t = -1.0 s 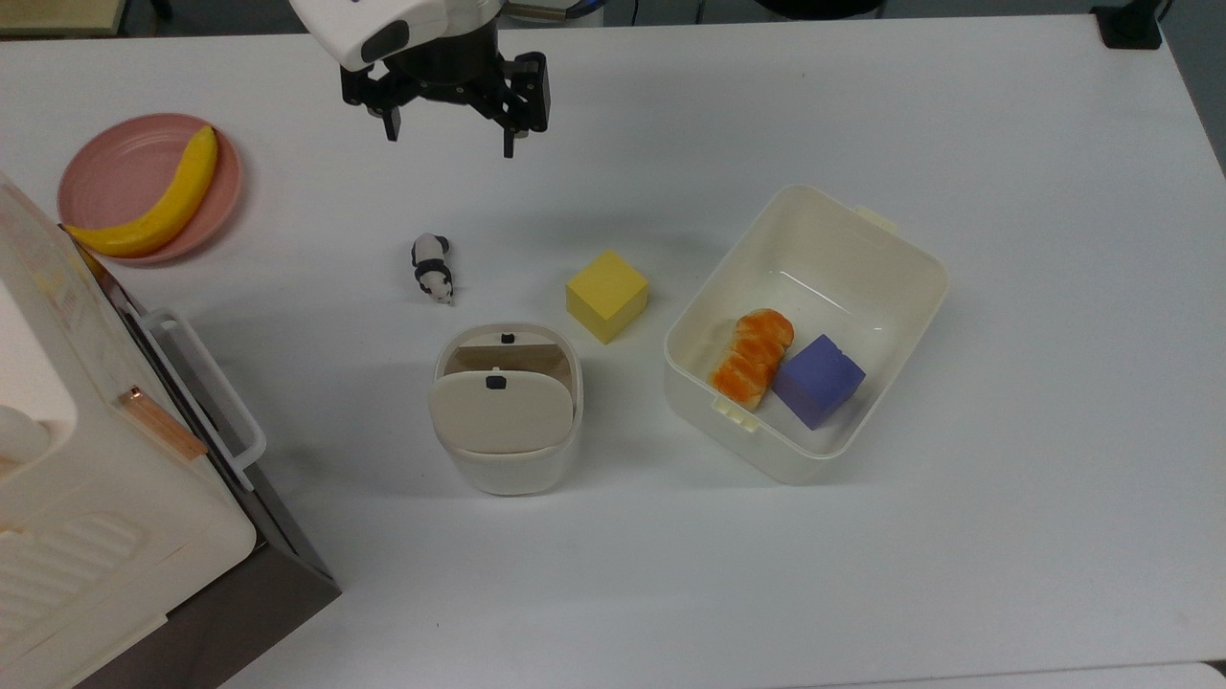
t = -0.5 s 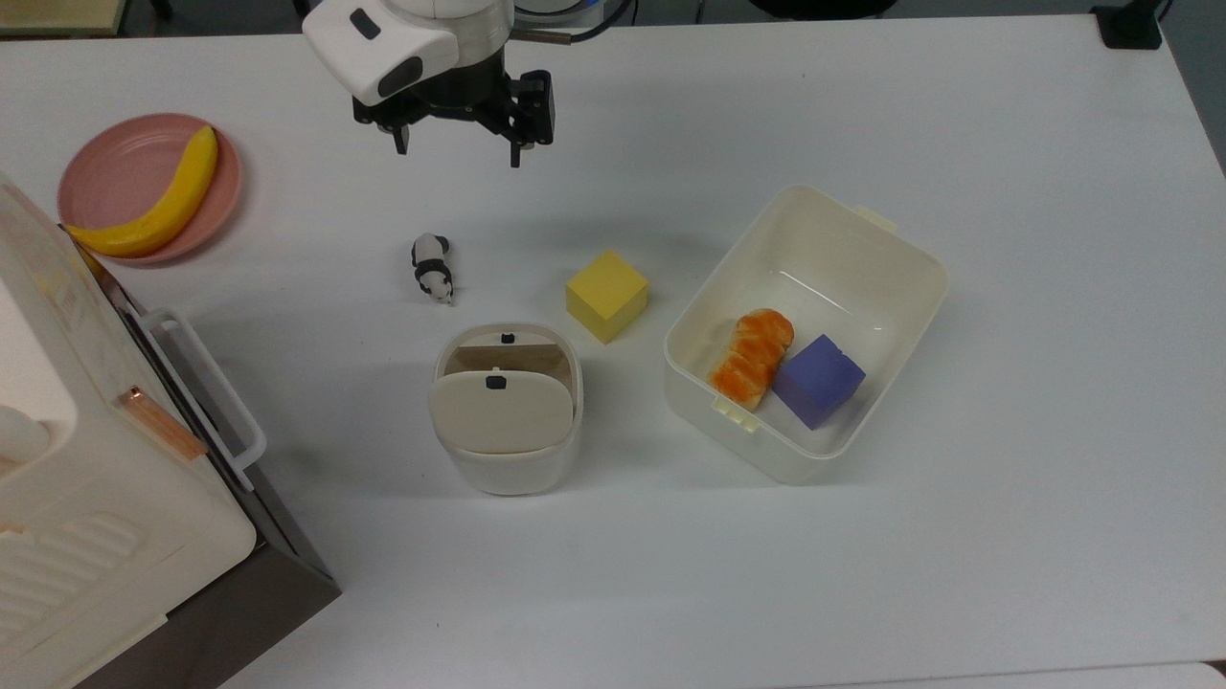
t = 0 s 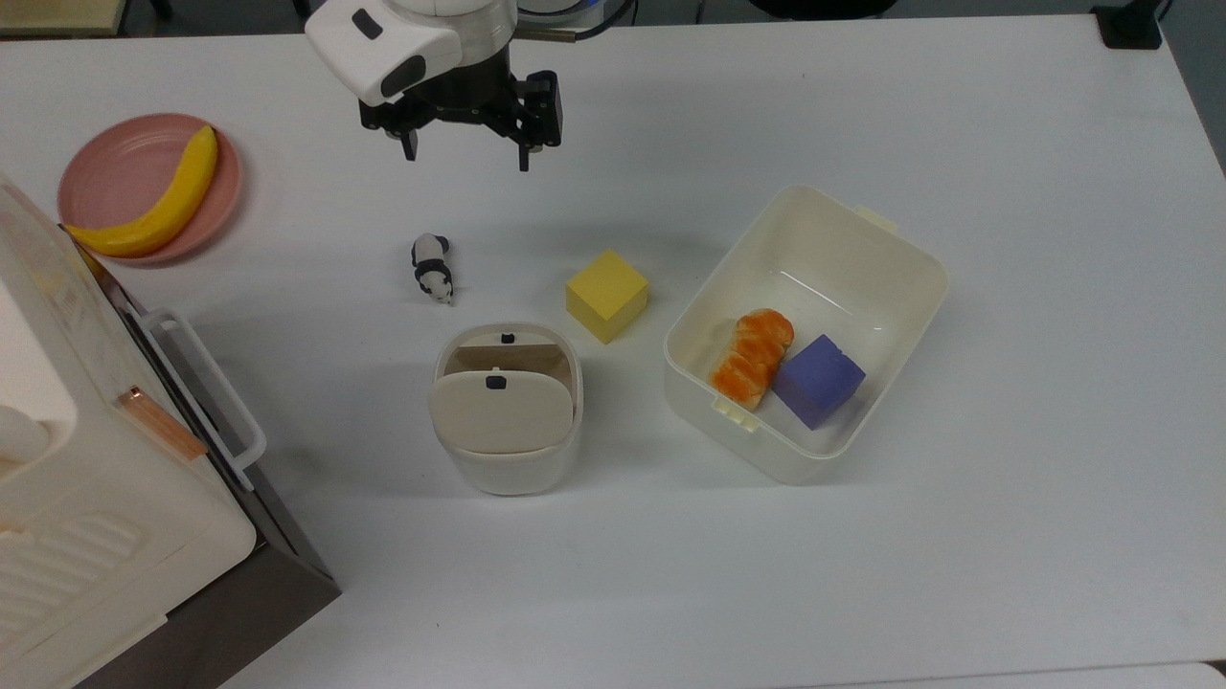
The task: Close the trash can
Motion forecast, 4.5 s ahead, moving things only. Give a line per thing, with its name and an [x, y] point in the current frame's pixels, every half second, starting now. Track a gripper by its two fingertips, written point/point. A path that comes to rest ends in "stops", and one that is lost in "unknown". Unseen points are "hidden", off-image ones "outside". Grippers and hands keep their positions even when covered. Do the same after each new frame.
gripper: [419, 155]/[522, 164] [450, 164]/[524, 169] [492, 191]/[498, 191] [488, 241]/[489, 241] [513, 366]/[514, 366] [511, 406]/[512, 406] [501, 379]/[501, 379] [516, 375]/[517, 375] [522, 355]/[523, 355] [502, 208]/[544, 206]

